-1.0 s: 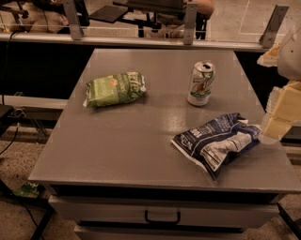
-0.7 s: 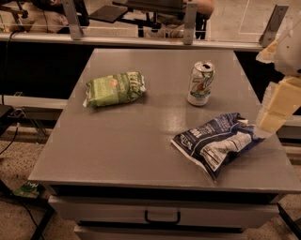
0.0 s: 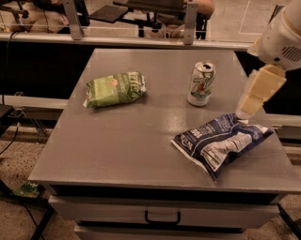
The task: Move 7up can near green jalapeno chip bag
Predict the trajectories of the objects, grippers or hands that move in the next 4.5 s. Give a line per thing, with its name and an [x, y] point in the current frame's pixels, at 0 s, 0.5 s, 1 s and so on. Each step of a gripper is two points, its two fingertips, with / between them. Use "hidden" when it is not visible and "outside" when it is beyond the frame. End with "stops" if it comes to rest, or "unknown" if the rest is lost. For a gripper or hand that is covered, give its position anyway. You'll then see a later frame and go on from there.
7up can: [201, 83] [201, 83] [201, 83] [201, 84] [200, 84] [189, 79] [178, 73] [167, 71] [159, 75] [156, 79]
robot gripper: [241, 116]/[248, 52] [226, 104]/[237, 49] [212, 97]/[224, 50] [201, 95]/[212, 58] [193, 92]/[198, 72] [182, 87]/[186, 67] [172, 81]/[175, 63] [162, 79]/[164, 61] [153, 83]/[156, 65] [150, 86]/[152, 69]

